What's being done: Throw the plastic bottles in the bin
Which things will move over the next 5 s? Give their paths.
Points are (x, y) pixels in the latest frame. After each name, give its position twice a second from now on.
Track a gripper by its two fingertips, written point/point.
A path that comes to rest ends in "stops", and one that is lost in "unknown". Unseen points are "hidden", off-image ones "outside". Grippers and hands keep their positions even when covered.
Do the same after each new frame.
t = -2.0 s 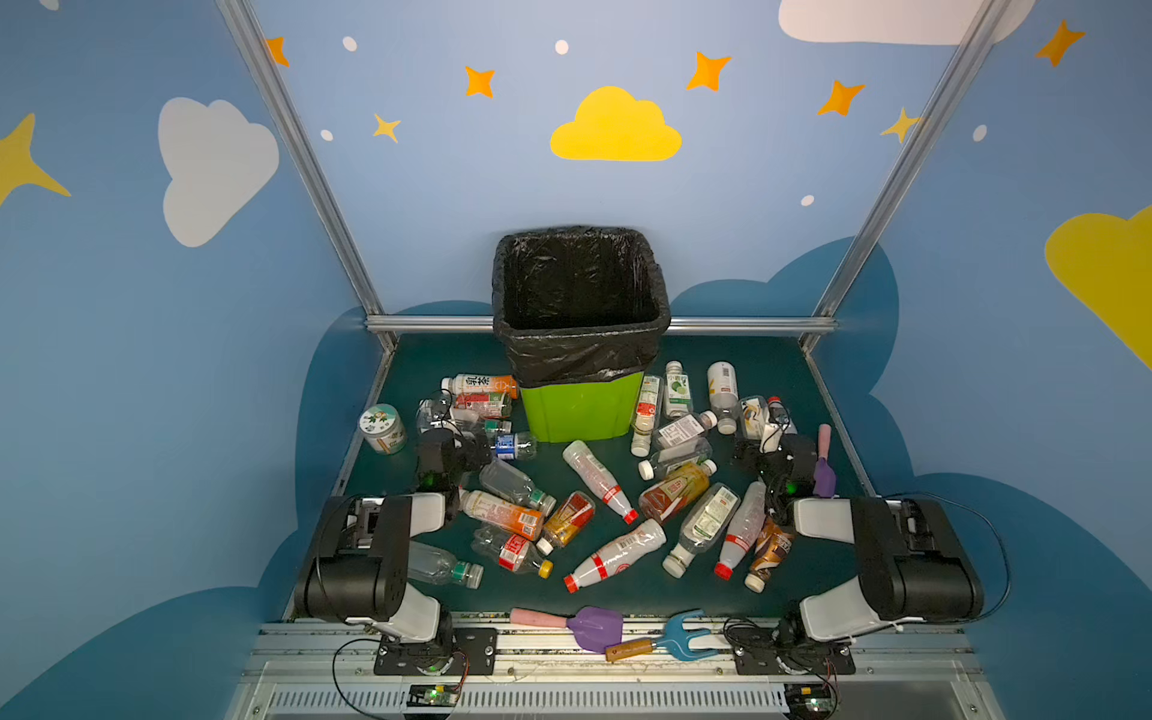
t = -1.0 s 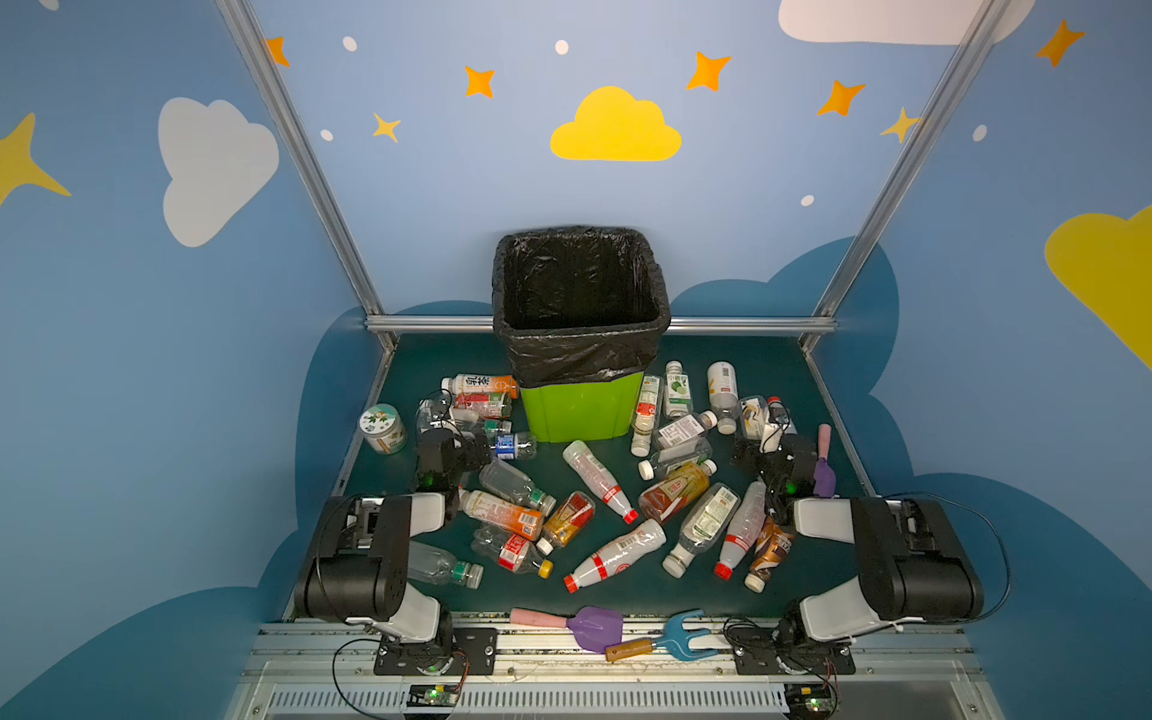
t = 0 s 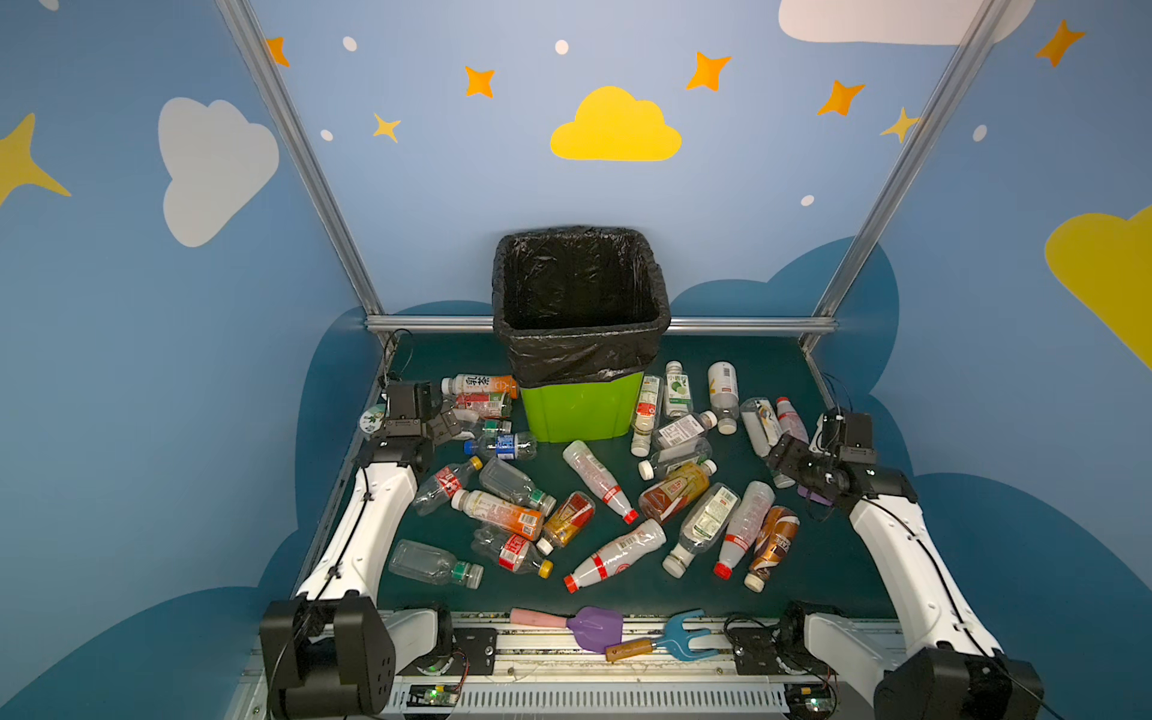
brown coffee bottle: (772, 547) (772, 547) (772, 547) (776, 542) (786, 528) (767, 392) (635, 214) hidden hidden hidden hidden
robot's left gripper: (395, 433)/(442, 416) (406, 438)/(449, 423) (425, 431)/(466, 417) (430, 427)/(471, 414) (428, 428)/(473, 414) (429, 431)/(474, 416) (423, 425)/(469, 409) (406, 441)/(451, 419) (424, 484)/(462, 459) (459, 480)/(499, 462) (446, 491)/(482, 473)
robot's right gripper: (774, 452)/(811, 472) (764, 503)/(793, 527) (761, 530)/(793, 559) (766, 541)/(795, 570) (779, 529)/(792, 544) (780, 405)/(792, 418) (641, 213)/(659, 230) (736, 303)/(760, 313) (716, 420)/(742, 426) (743, 492)/(773, 508) (732, 495)/(754, 512)

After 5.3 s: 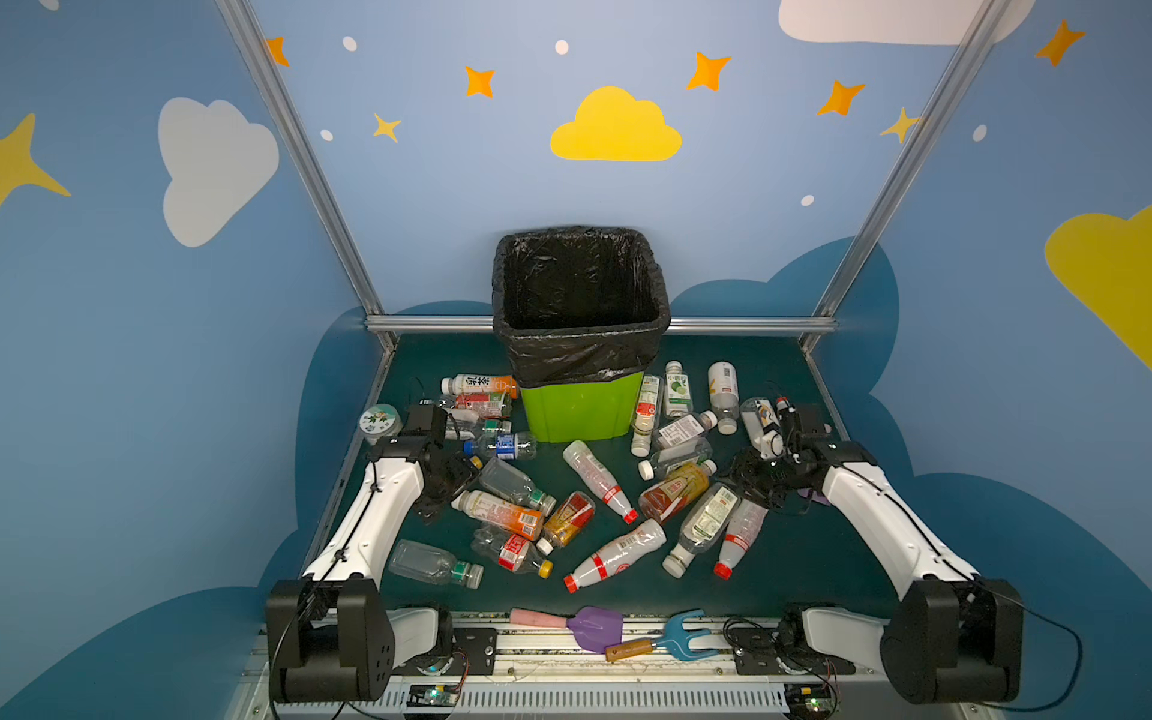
red-label bottle with yellow cap: (509, 551) (509, 551) (509, 551) (509, 551) (509, 551) (509, 551) (508, 546) (504, 532) (499, 519) (527, 366) (554, 216)
robot's left gripper: (440, 508)/(473, 481) (459, 508)/(481, 486) (472, 519)/(495, 499) (470, 554)/(502, 526) (477, 564)/(506, 534) (485, 558)/(513, 529) (495, 552)/(518, 530) (502, 544)/(516, 530) (491, 520)/(504, 507) (432, 411)/(452, 394) (510, 233)/(556, 212)
robot's right gripper: (717, 475)/(735, 490) (706, 463)/(723, 477) (707, 458)/(724, 471) (704, 454)/(721, 466) (705, 447)/(721, 458) (701, 444)/(716, 457) (700, 444)/(715, 457) (702, 444)/(717, 457) (706, 445)/(721, 457) (710, 441)/(725, 453) (714, 436)/(731, 448)

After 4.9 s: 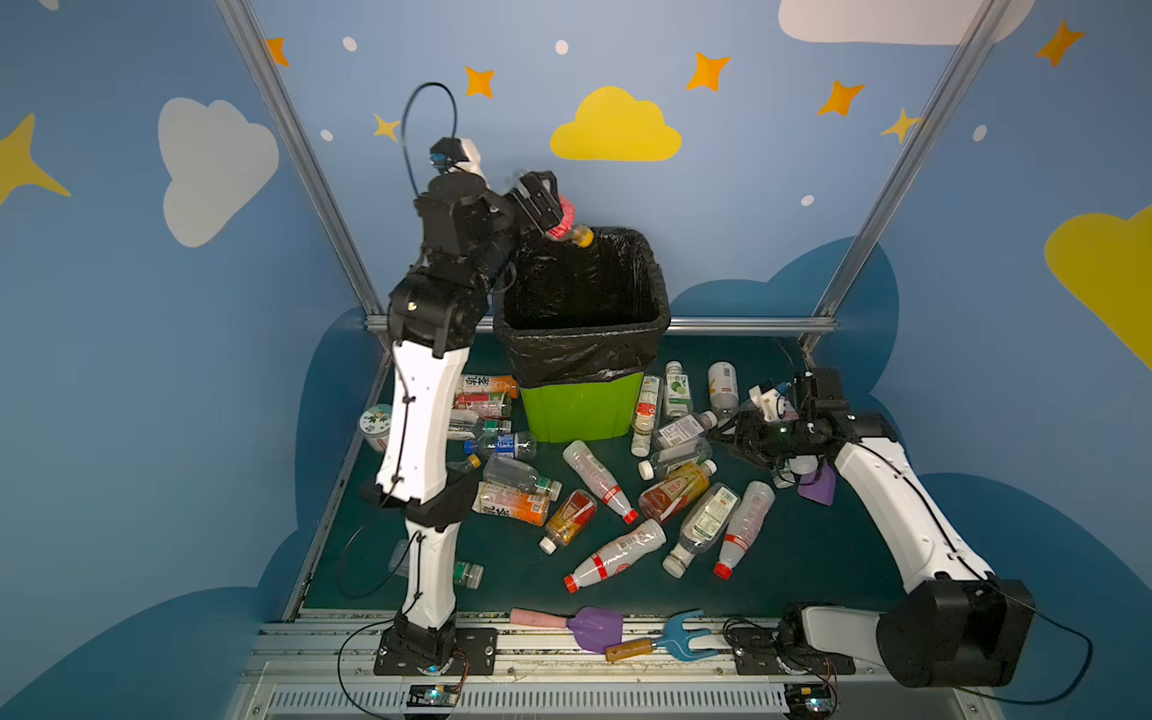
white bottle with red cap: (743, 527) (743, 527) (743, 527) (743, 527) (743, 527) (743, 527) (762, 476) (781, 425) (761, 336) (668, 209) hidden
robot's left gripper: (497, 203)/(547, 179) (429, 313)/(487, 295) (459, 480)/(508, 461) (519, 486)/(564, 473) (527, 472)/(571, 461) (518, 466)/(560, 454) (510, 464)/(551, 450) (499, 462)/(541, 447) (490, 446)/(532, 430) (474, 450)/(517, 433) (433, 479)/(476, 452)
robot's right gripper: (713, 436)/(729, 449) (724, 433)/(741, 446) (721, 451)/(739, 462) (728, 496)/(750, 510) (740, 507)/(764, 525) (741, 508)/(764, 526) (740, 516)/(760, 532) (758, 491)/(776, 506) (781, 313)/(796, 327) (667, 233)/(692, 252) (776, 298)/(805, 308)

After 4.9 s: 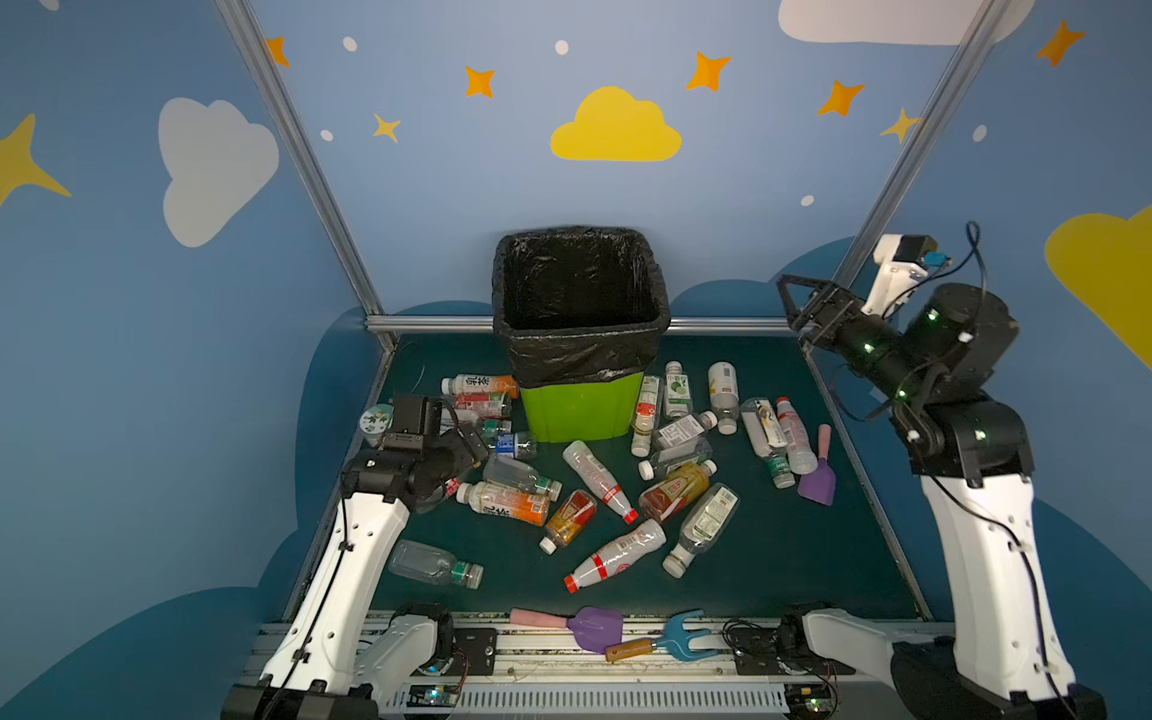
clear bottle with green neck band: (434, 565) (434, 565) (434, 565) (434, 565) (434, 565) (434, 565) (435, 548) (435, 531) (451, 464) (507, 318) (540, 230)
robot's left gripper: (438, 469)/(482, 445) (427, 513)/(466, 478) (426, 566)/(458, 520) (424, 581)/(451, 534) (430, 588)/(454, 545) (435, 585)/(456, 548) (440, 569)/(455, 545) (440, 550)/(454, 526) (429, 503)/(443, 480) (418, 332)/(433, 311) (511, 258)/(550, 232)
robot's right gripper: (776, 279)/(804, 293) (700, 411)/(720, 420) (681, 441)/(699, 450) (676, 443)/(691, 452) (675, 444)/(690, 452) (677, 443)/(692, 452) (676, 444)/(691, 455) (676, 437)/(691, 448) (685, 437)/(702, 448) (690, 433)/(707, 445) (700, 430)/(720, 444)

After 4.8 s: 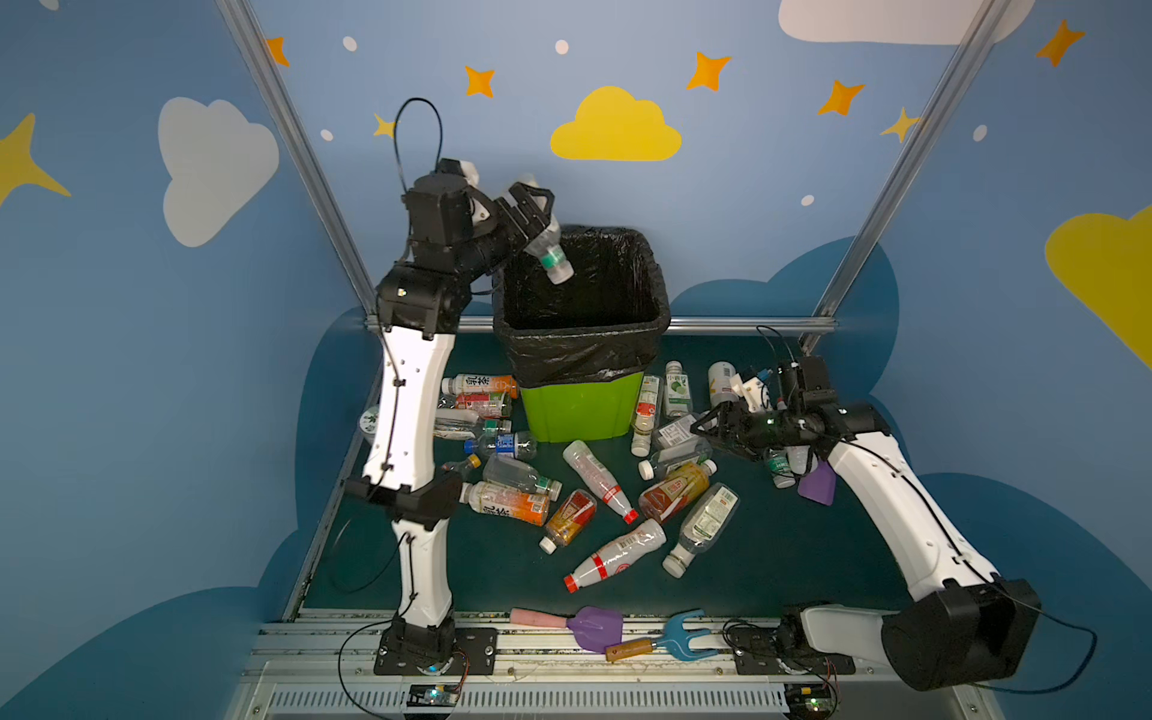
clear bottle with pale label: (702, 527) (702, 527) (702, 527) (702, 527) (701, 527) (700, 526) (702, 528) (712, 526) (749, 472) (709, 295) hidden
robot's left gripper: (508, 225)/(545, 196) (451, 298)/(501, 278) (476, 460)/(522, 448) (490, 466)/(535, 455) (494, 464)/(538, 454) (491, 463)/(536, 452) (490, 462)/(534, 451) (489, 461)/(533, 450) (486, 463)/(530, 451) (470, 456)/(515, 440) (454, 464)/(499, 444)
robot's right gripper: (693, 428)/(711, 441) (712, 436)/(734, 451) (720, 489)/(743, 509) (709, 507)/(735, 529) (702, 505)/(728, 528) (697, 505)/(724, 527) (695, 507)/(723, 529) (701, 509)/(723, 526) (754, 476)/(772, 496) (753, 238)/(770, 256) (714, 252)/(739, 278)

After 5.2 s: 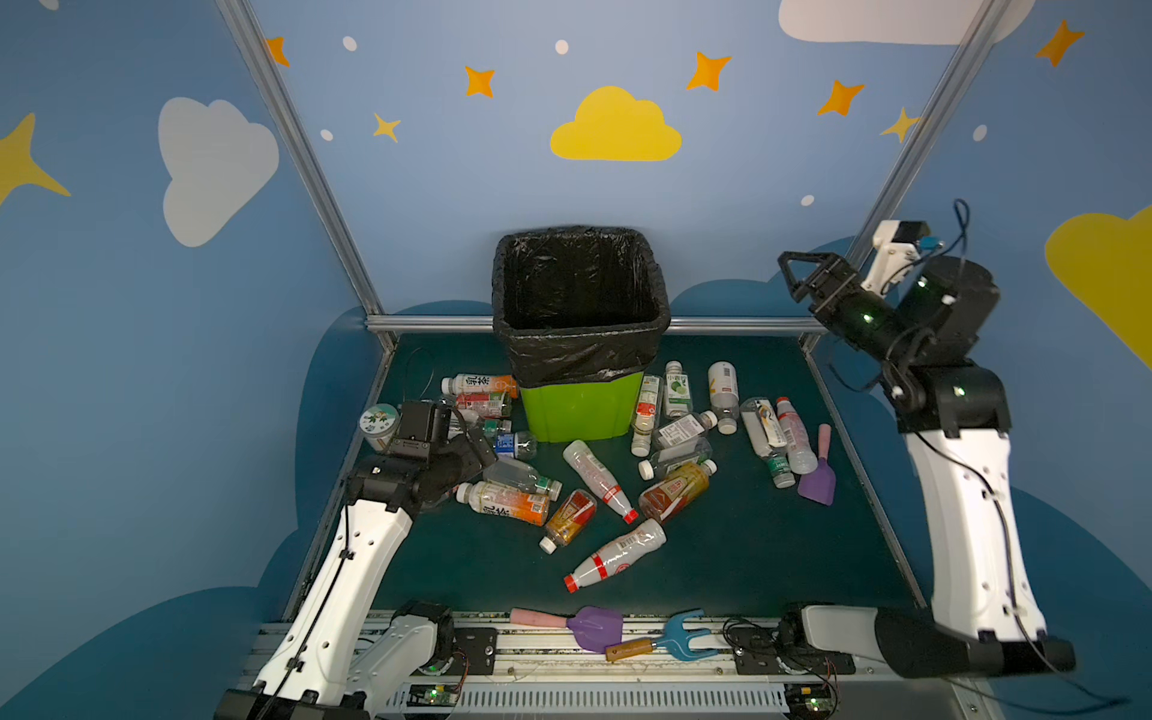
amber tea bottle with white cap: (569, 520) (569, 520) (569, 520) (569, 520) (569, 520) (569, 520) (572, 520) (577, 517) (578, 500) (574, 433) (574, 275)
robot's left gripper: (448, 473)/(491, 449) (451, 512)/(491, 483) (498, 510)/(542, 498) (548, 501)/(585, 515) (561, 502)/(590, 518) (563, 507)/(589, 524) (566, 509)/(588, 524) (571, 507)/(589, 518) (574, 490)/(592, 501) (563, 423)/(585, 434) (547, 223)/(599, 238)
robot's right gripper: (781, 258)/(806, 281) (718, 422)/(742, 438) (702, 459)/(725, 475) (701, 465)/(724, 480) (705, 471)/(728, 486) (709, 476)/(733, 493) (714, 479)/(739, 497) (716, 480)/(742, 498) (715, 481)/(740, 499) (710, 471)/(736, 489) (709, 455)/(733, 472)

